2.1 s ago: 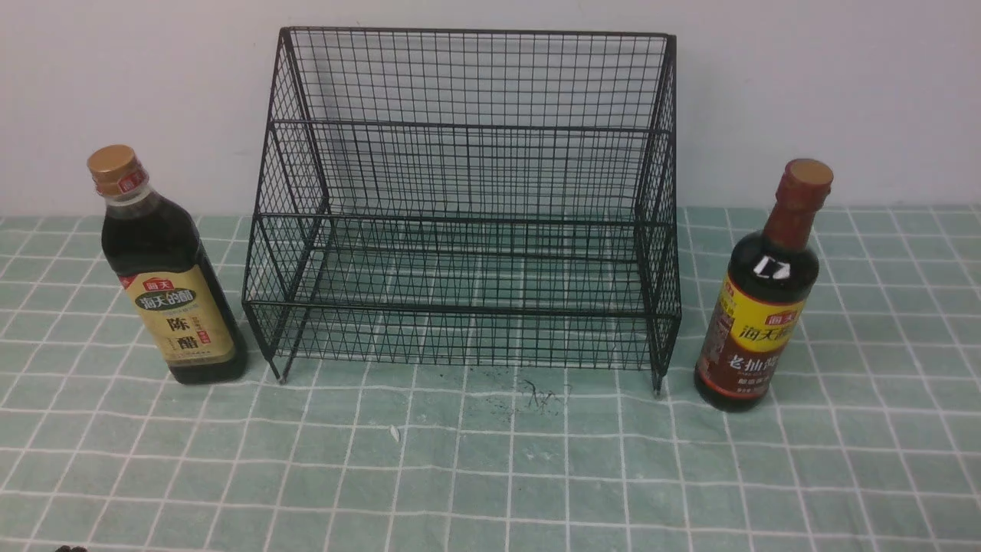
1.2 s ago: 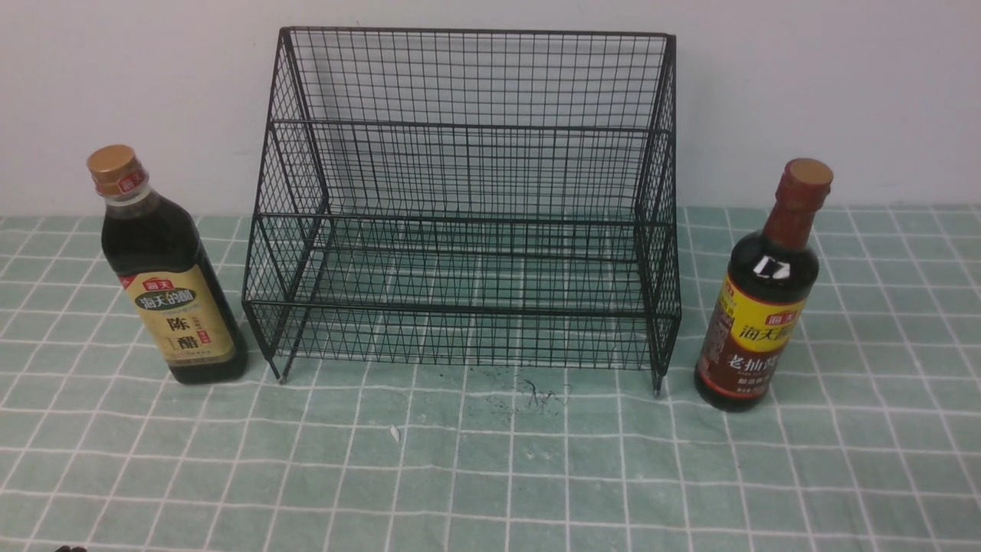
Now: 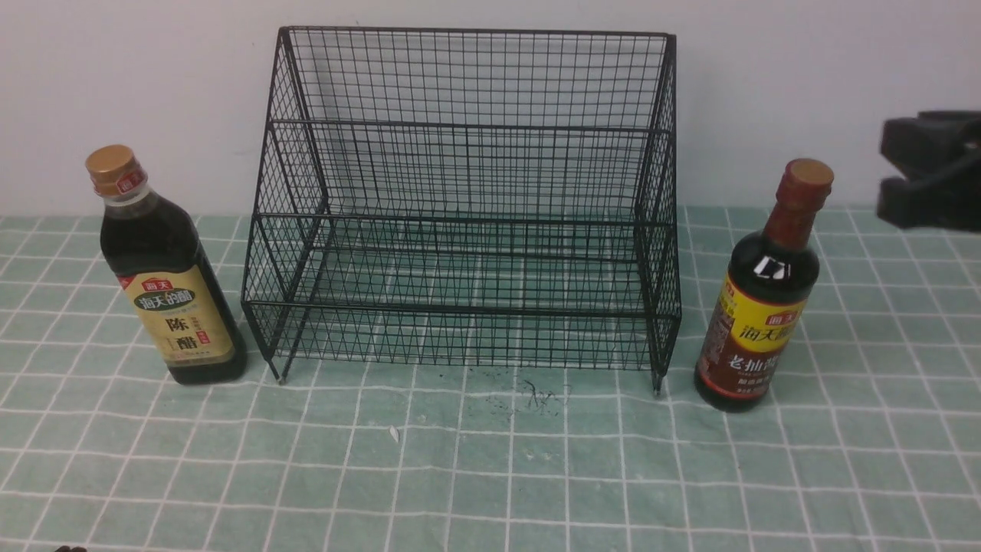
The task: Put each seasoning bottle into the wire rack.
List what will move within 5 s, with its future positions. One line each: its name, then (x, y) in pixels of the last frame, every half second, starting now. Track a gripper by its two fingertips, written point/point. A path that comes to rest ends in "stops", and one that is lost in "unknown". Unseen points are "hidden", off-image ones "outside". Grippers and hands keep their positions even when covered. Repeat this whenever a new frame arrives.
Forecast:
dark soy sauce bottle with red neck: (762, 297) (762, 297) (779, 295) (796, 242) (688, 64) (605, 119) (585, 174) (583, 189) stops
robot's right gripper: (905, 129)/(932, 123) (781, 148)/(869, 132) (763, 213)/(834, 200) (851, 132)/(894, 121) outside outside (560, 95)/(591, 85) outside outside outside outside

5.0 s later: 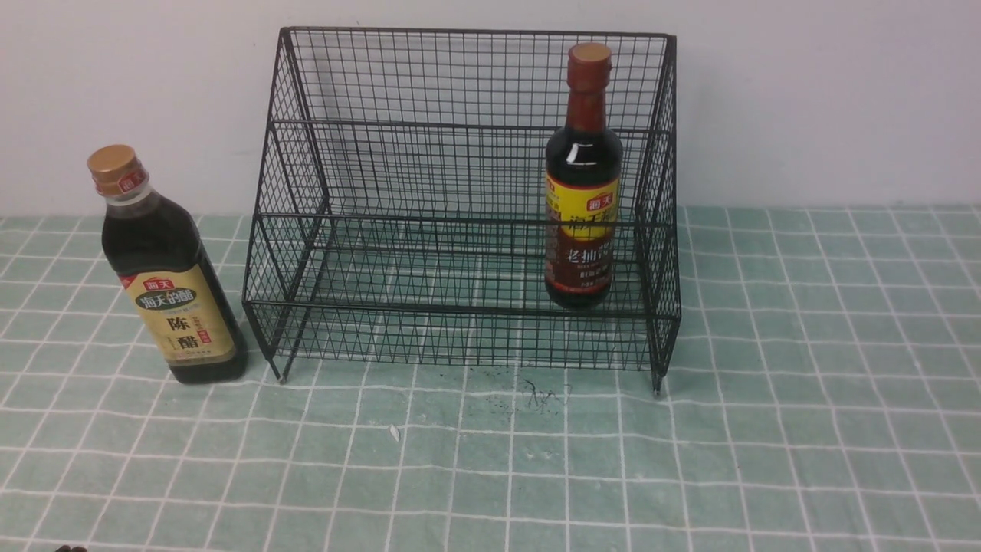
vinegar bottle with gold cap and beige label: (167, 274) (167, 274) (167, 274) (167, 274) (167, 274) (167, 274) (166, 275) (164, 276) (145, 259) (138, 155) (254, 73)
robot's left gripper: (71, 550)/(72, 550) (71, 550)/(72, 550) (71, 550)/(72, 550) (70, 549)/(70, 549) outside outside outside/(49, 75) (39, 137)/(114, 123) (71, 156)/(118, 148) outside outside

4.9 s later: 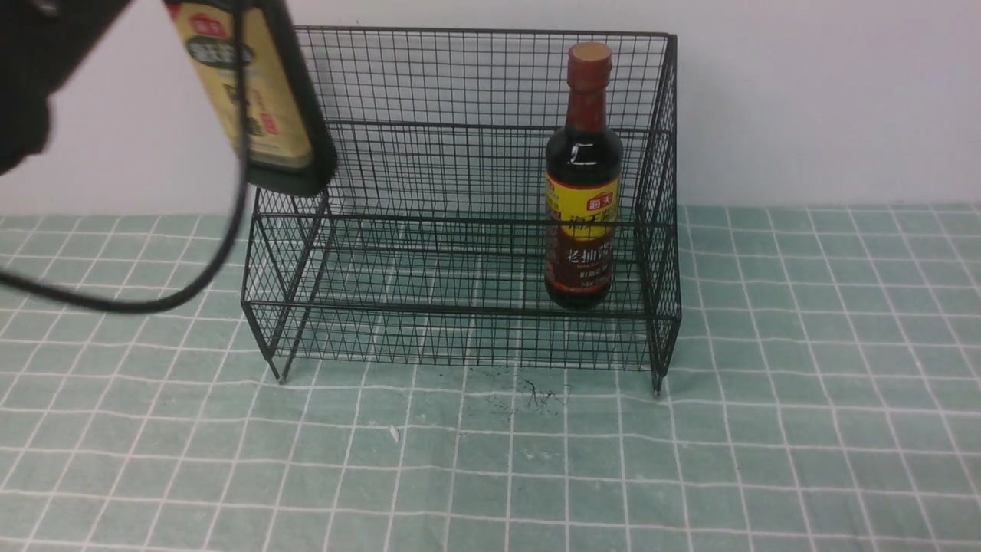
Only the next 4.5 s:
vinegar bottle with gold cap and beige label: (241, 61) (306, 119) (341, 156) (353, 176) (360, 181) stops
robot's left gripper: outside outside outside (283, 11)/(333, 8) outside (211, 81)/(211, 81) (82, 203)/(82, 203) outside (25, 523)/(25, 523) (43, 548)/(43, 548)

